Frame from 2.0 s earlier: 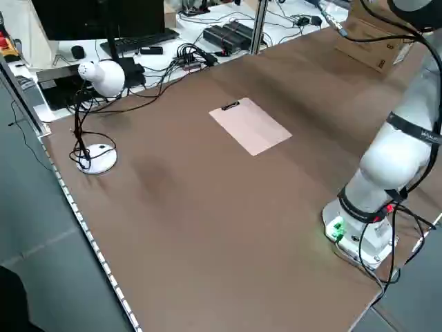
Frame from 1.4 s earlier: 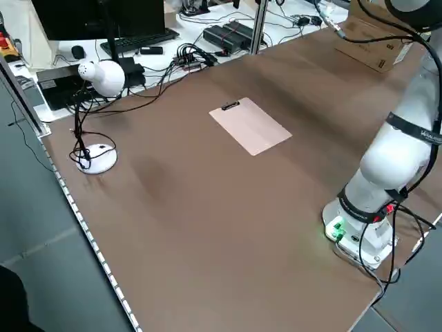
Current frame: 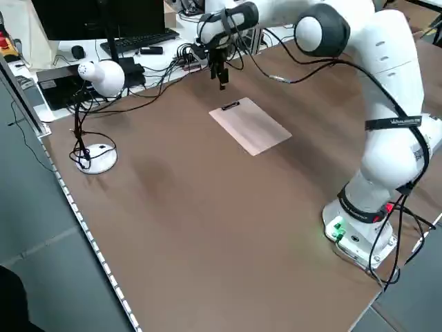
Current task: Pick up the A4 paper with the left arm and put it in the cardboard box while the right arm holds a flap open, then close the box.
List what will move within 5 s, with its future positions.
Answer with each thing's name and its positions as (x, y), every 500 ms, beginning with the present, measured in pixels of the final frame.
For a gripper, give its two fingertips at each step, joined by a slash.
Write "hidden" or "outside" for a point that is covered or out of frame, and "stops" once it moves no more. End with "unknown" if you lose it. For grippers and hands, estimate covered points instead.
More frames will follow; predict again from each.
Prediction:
pink A4 paper with black clip: (251, 127) (251, 127) (251, 127) (251, 127) (250, 126) (249, 125) (248, 125) (247, 124) (244, 118) (238, 102) (236, 87)
brown cardboard box: (385, 33) (388, 32) (389, 31) (390, 31) (390, 31) (386, 32) (376, 39) (365, 45) (356, 51) (348, 57) (341, 62)
left gripper: (222, 89)/(213, 78) (229, 100)/(218, 90) (230, 103)/(221, 95) (232, 107)/(224, 99) (233, 109)/(227, 103) (231, 107)/(229, 104) (231, 106)/(228, 103) (230, 105)/(228, 102) (228, 97)/(226, 94) (224, 78)/(222, 75) (223, 61)/(222, 57)

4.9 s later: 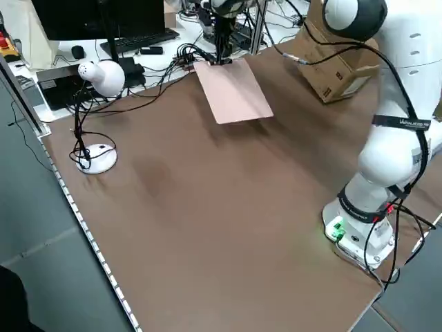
pink A4 paper with black clip: (233, 90) (247, 75) (260, 59) (282, 46) (306, 34) (324, 24) (336, 17) (348, 11) (353, 8) (348, 10) (344, 13)
brown cardboard box: (341, 62) (338, 65) (336, 69) (334, 71) stops
left gripper: (221, 64)/(220, 60) (233, 49)/(232, 46) (245, 35)/(244, 31) (262, 24)/(260, 20) (280, 13)/(278, 10) (291, 7)/(288, 4) outside outside outside outside outside
right gripper: (338, 25)/(334, 22) (334, 29)/(329, 26) (330, 32)/(325, 30) outside outside outside outside outside outside outside outside

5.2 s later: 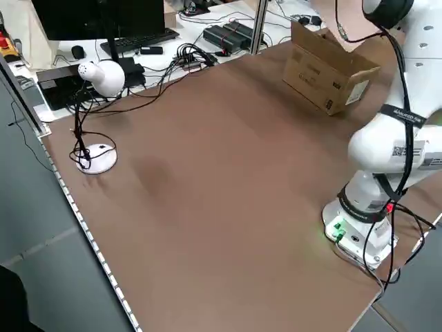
pink A4 paper with black clip: (342, 14) (338, 25) (334, 36) (337, 43) (339, 49) (339, 53) (339, 56) (338, 60) (337, 63) hidden hidden
left gripper: outside outside (322, 9)/(319, 6) (323, 16)/(320, 14) (324, 24)/(321, 21) (326, 29)/(323, 26) (327, 33)/(324, 30) (328, 36)/(322, 32) (330, 39)/(320, 33) (322, 35)/(313, 29) (309, 26)/(303, 21)

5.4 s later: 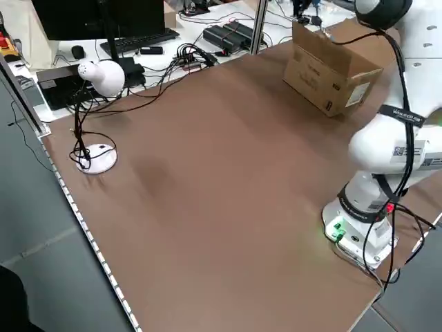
left gripper: (299, 18)/(296, 15) (305, 27)/(301, 25) (310, 36)/(307, 34) (316, 46)/(313, 44) (315, 49)/(312, 46) (293, 36)/(290, 34) (266, 20)/(263, 18) (244, 13)/(241, 12) outside outside outside
right gripper: outside outside outside outside outside outside (351, 48)/(347, 48) (349, 52)/(346, 52) (350, 48)/(347, 48) (353, 39)/(349, 39) (356, 30)/(352, 30)

